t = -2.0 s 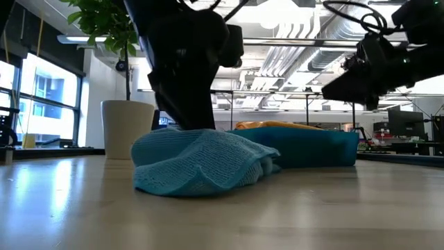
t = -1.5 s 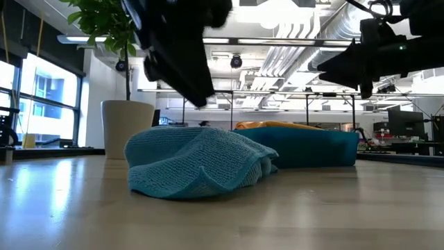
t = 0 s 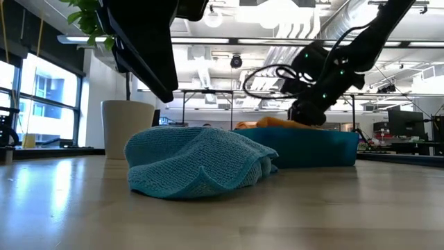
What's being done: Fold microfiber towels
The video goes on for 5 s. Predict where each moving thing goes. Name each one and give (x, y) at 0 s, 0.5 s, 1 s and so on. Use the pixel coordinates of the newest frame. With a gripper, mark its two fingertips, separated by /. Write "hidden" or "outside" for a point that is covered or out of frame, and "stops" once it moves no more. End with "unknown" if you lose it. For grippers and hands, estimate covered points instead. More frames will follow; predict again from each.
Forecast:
blue microfiber towel: (201, 162) (201, 162) (201, 162) (201, 162) (201, 162) (201, 162) (201, 163) (201, 163) (218, 115) (225, 109) (231, 113)
teal plastic bin: (291, 148) (298, 148) (305, 148) (309, 148) stops
orange microfiber towel: (279, 128) (287, 129) (295, 130) (300, 131) stops
robot's left gripper: (169, 90)/(173, 80) (170, 90)/(173, 80) (174, 91)/(177, 82) (175, 93)/(178, 83) (168, 90)/(156, 79) (214, 129)/(204, 125) (211, 172)/(200, 179) (206, 181)/(206, 182) outside outside outside
robot's right gripper: (277, 141)/(277, 140) (298, 153)/(302, 152) (306, 147)/(311, 147) (291, 99)/(291, 103) (314, 79)/(303, 83) (323, 70)/(313, 76) (322, 66)/(312, 72) (321, 68)/(312, 74) (312, 51)/(299, 56) (270, 52)/(260, 55) (253, 97)/(249, 96)

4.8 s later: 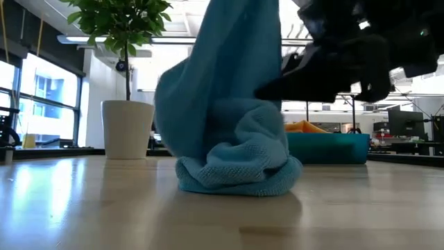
blue microfiber towel: (228, 108) (236, 122) (219, 126) (218, 126) (225, 125) (252, 105) (280, 94) (275, 84) (266, 78) (262, 80) (261, 78)
robot's left gripper: outside outside outside outside outside outside (229, 3)/(229, 3) outside outside outside outside
robot's right gripper: (255, 93)/(250, 92) (255, 103)/(250, 101) (259, 111)/(254, 109) (259, 114)/(259, 113) (276, 65)/(276, 65) (303, 56)/(303, 56) (321, 51)/(321, 51) (314, 23)/(314, 23) outside outside (307, 15)/(307, 15)

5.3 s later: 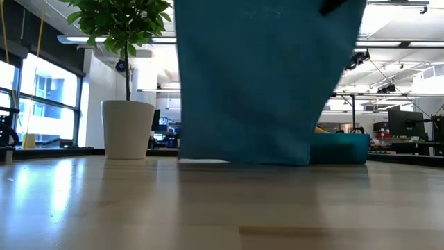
blue microfiber towel: (264, 75) (258, 87) (255, 94) (290, 109) (303, 101) (304, 98) (305, 99) (305, 99) (305, 99) (303, 93) (287, 84)
robot's left gripper: outside outside outside outside outside outside (257, 43)/(261, 42) (247, 57)/(250, 59) (243, 76)/(246, 78) (235, 53)/(235, 53) outside
robot's right gripper: (320, 13)/(320, 13) (329, 35)/(329, 35) (296, 36)/(296, 36) (295, 37)/(295, 37) (304, 10)/(304, 10) outside outside outside outside outside outside

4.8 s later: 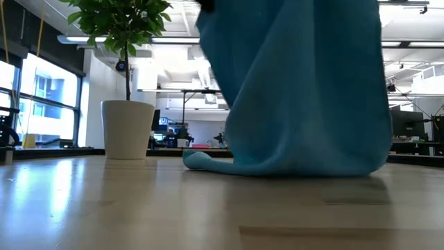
blue microfiber towel: (300, 85) (269, 83) (240, 81) (245, 92) (252, 117) (257, 138) (247, 149) (243, 153) (243, 158) (244, 164) (244, 167)
robot's left gripper: (212, 6)/(212, 6) outside outside outside outside (165, 72)/(165, 72) (170, 110)/(170, 110) (165, 128)/(165, 128) (170, 123)/(169, 126) (164, 135)/(160, 137) (144, 140)/(142, 141)
robot's right gripper: outside (292, 11)/(292, 11) (284, 11)/(284, 11) (317, 24)/(317, 24) (397, 54)/(397, 54) (327, 114)/(327, 114) (293, 129)/(293, 129) (282, 135)/(281, 134) (298, 135)/(292, 133) (334, 129)/(327, 127) (337, 123)/(333, 125)

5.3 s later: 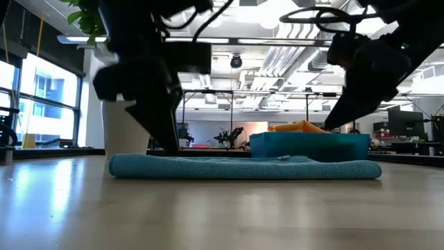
blue microfiber towel: (244, 167) (257, 168) (266, 169) (269, 168) (277, 168) (343, 159) (338, 144) (315, 147) (302, 154) (299, 162) (298, 163)
robot's left gripper: (176, 144)/(175, 145) (163, 168)/(163, 169) (186, 163)/(186, 164) (196, 158)/(197, 158) (209, 112)/(210, 111) (214, 72)/(215, 71) (212, 36)/(213, 35) (197, 42)/(197, 42) (190, 41)/(190, 41) stops
robot's right gripper: (326, 124)/(326, 128) (317, 141)/(329, 149) (322, 167)/(336, 172) (323, 168)/(330, 170) (335, 172)/(335, 172) (376, 144)/(376, 144) (331, 114)/(331, 114) (274, 130)/(274, 130) (252, 117)/(252, 117) (234, 112)/(241, 114) (313, 121)/(303, 119)

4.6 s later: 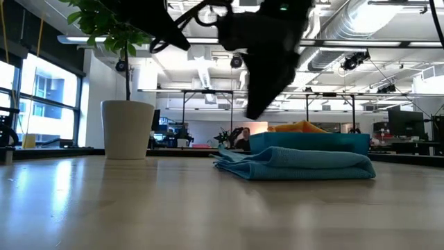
blue microfiber towel: (298, 163) (298, 163) (296, 165) (289, 164) (278, 150) (270, 126) (274, 117) (282, 111) (309, 119) (309, 134) (309, 137)
robot's left gripper: (190, 42)/(190, 41) (189, 43)/(189, 42) (190, 42)/(190, 42) (191, 41)/(191, 41) (191, 41)/(191, 41) (191, 40)/(192, 40) (191, 41)/(191, 41) (190, 42)/(190, 42) (190, 42)/(190, 42) (190, 42)/(190, 42) (165, 22)/(164, 16)
robot's right gripper: (245, 115)/(251, 117) (316, 137)/(304, 133) (309, 188)/(301, 179) (290, 190)/(290, 184) (292, 166)/(292, 166) (255, 87)/(255, 87) (265, 94)/(265, 94) (292, 83)/(292, 83) (327, 97)/(327, 97) (316, 95)/(324, 93) (306, 89)/(308, 95)

